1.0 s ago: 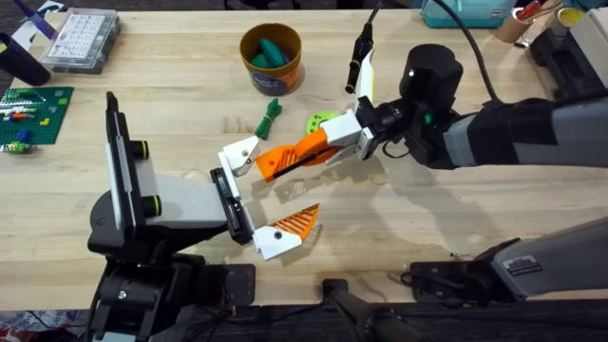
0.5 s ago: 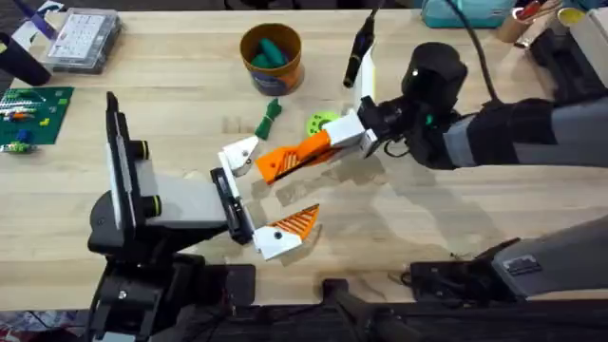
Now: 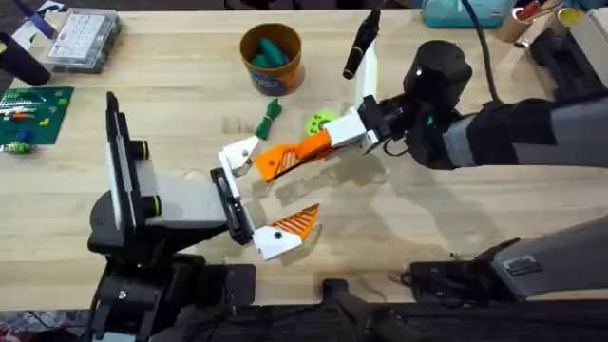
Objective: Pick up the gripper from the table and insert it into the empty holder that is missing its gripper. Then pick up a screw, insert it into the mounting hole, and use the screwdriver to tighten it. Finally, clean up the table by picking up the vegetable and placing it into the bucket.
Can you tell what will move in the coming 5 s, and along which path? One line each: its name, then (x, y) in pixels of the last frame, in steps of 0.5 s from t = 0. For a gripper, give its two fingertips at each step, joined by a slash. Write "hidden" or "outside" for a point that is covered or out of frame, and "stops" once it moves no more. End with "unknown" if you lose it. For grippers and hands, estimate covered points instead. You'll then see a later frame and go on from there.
orange ribbed gripper finger: (280, 161) (277, 160) (274, 160) (270, 158) (267, 156) (264, 154) (261, 152) stops
robot's right gripper: (300, 155)/(300, 155) (292, 156)/(292, 156) (290, 155)/(290, 155) (285, 154)/(285, 154) (282, 149)/(282, 149) (276, 145)/(276, 145) (275, 142)/(275, 142) (272, 141)/(272, 141) (268, 143)/(268, 143) stops

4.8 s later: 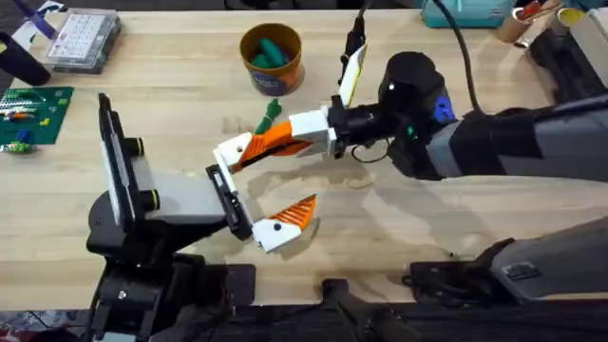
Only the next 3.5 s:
robot's right gripper: (267, 142)/(267, 142) (268, 142)/(268, 142) (267, 142)/(267, 142) (260, 120)/(272, 144) (274, 96)/(282, 123) (290, 34)/(309, 64) (347, 47)/(387, 53) (358, 107)/(402, 97)

